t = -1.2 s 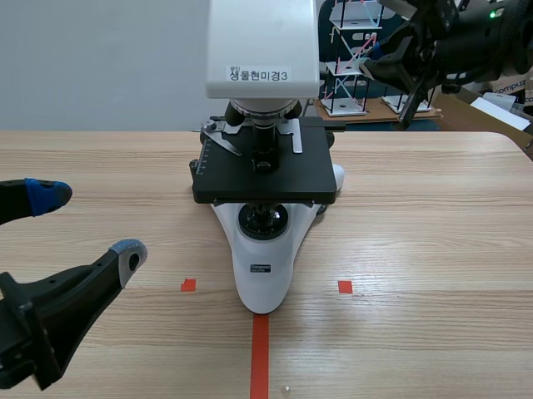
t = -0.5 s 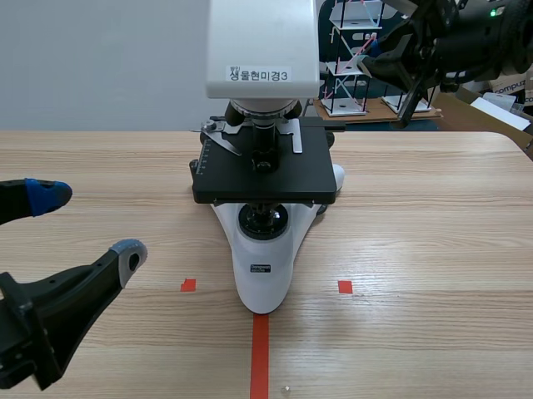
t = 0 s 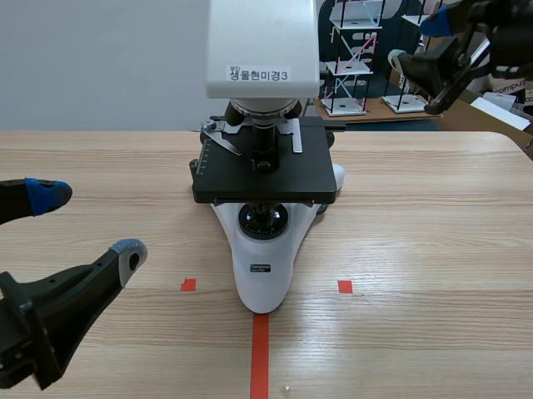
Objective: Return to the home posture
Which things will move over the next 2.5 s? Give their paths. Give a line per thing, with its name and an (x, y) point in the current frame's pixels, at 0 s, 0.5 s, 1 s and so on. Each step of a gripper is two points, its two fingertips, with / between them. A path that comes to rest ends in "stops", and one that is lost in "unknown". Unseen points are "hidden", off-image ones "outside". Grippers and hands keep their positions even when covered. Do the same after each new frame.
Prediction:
robot's right gripper: (405, 54)/(435, 24) (436, 149)/(500, 106) (461, 243)/outside (458, 259)/outside stops

